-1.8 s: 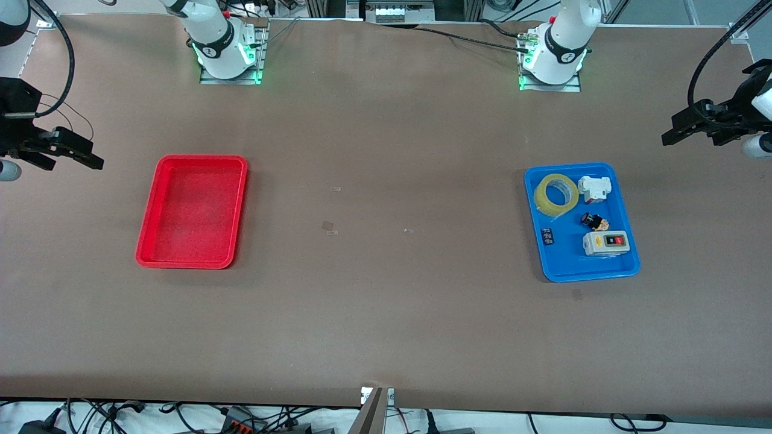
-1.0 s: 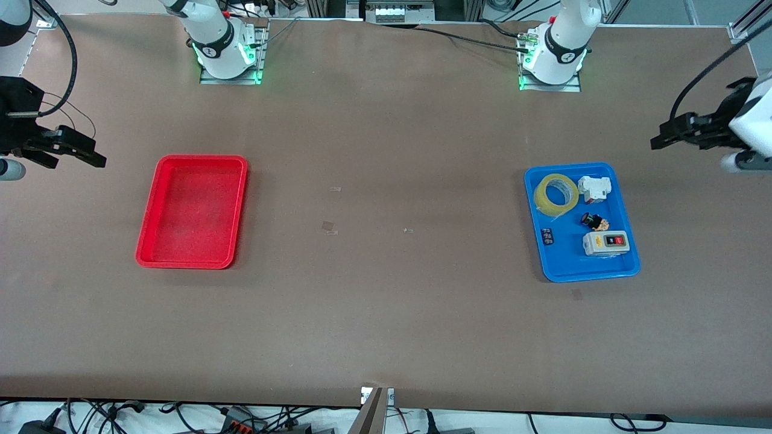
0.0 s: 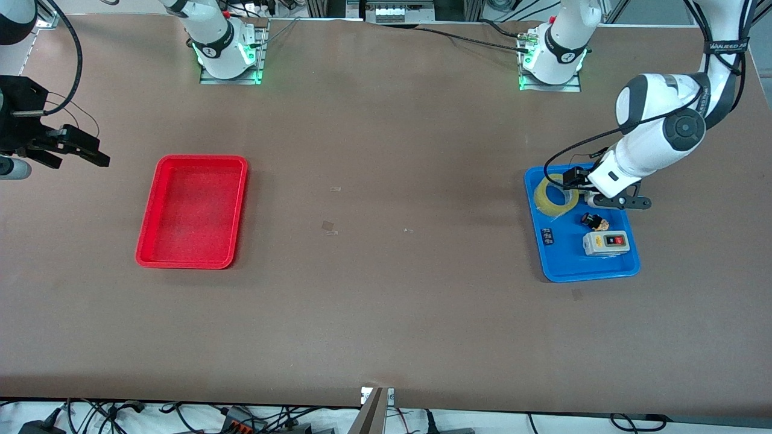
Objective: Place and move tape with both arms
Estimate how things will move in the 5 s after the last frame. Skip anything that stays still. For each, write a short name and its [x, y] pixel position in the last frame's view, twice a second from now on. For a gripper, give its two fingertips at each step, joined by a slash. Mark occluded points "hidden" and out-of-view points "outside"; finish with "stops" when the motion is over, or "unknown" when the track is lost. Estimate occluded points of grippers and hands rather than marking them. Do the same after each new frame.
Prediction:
yellow tape roll: [556, 195] [556, 195] [556, 195] [558, 193] [453, 192] [382, 189] [362, 192] stops
robot's left gripper: [567, 186]/[601, 188] [559, 193]/[591, 195] [562, 197]/[578, 197] [575, 192]/[583, 192] [471, 187]/[479, 185] [386, 182]/[393, 179] [371, 188]/[380, 183] [383, 194]/[413, 178] [499, 198]/[533, 179] [588, 170]/[630, 164] [658, 148]/[710, 154]
robot's right gripper: [52, 161]/[99, 161] [55, 165]/[102, 165] [56, 167]/[103, 166] [57, 167]/[104, 166] [51, 168]/[99, 167] [67, 171]/[112, 170] [71, 171]/[116, 170] [84, 168]/[127, 166] [183, 204]/[221, 198] [292, 210]/[326, 206] [319, 200]/[352, 198]

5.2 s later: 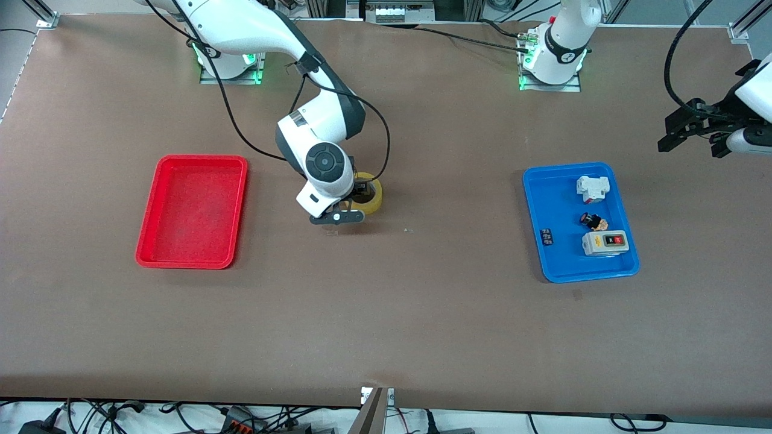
yellow tape roll: [362, 193] [362, 193] [361, 195] [344, 207] [196, 225] [197, 210] stops
robot's right gripper: [324, 196]/[356, 195] [332, 189]/[363, 188] [336, 192]/[352, 192] [321, 204]/[329, 204] [171, 221]/[179, 222] [174, 207]/[181, 208] [174, 206]/[181, 207] [166, 208]/[183, 210] [105, 200]/[143, 203] [47, 195]/[94, 197] [38, 203]/[85, 206]

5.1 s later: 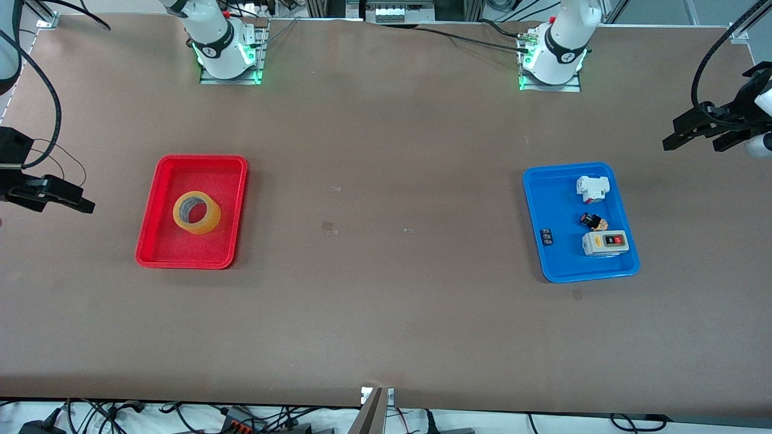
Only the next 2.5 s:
robot's right gripper: [36, 204]/[83, 207] [55, 191]/[101, 193] [60, 174]/[106, 175] [61, 173]/[106, 174] [59, 172]/[105, 172] [57, 167]/[103, 167]

